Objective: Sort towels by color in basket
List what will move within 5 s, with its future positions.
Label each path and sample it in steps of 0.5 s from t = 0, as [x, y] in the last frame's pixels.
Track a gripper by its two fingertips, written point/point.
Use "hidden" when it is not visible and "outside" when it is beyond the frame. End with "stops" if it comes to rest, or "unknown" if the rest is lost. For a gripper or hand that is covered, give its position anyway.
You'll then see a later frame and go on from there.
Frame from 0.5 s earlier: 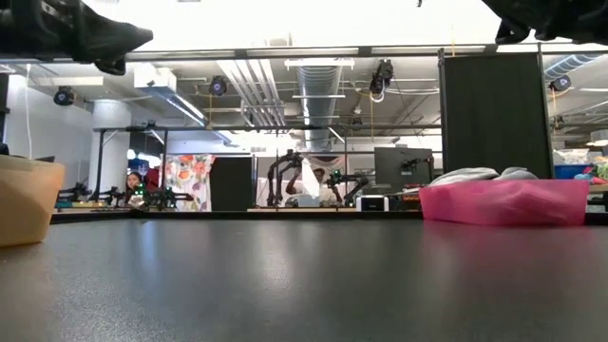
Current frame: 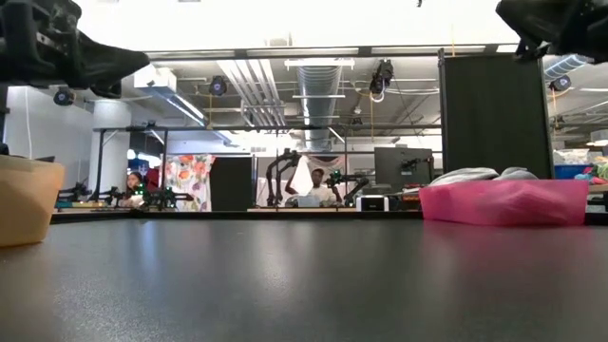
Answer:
left gripper: [149, 62]/[146, 56] [151, 69]/[148, 64] [153, 76]/[151, 71] [154, 83]/[153, 78] [156, 88]/[154, 84] [156, 93]/[154, 88] stops
right gripper: [496, 10]/[499, 5] [493, 24]/[496, 18] [490, 37]/[493, 32] [488, 46]/[491, 40] stops

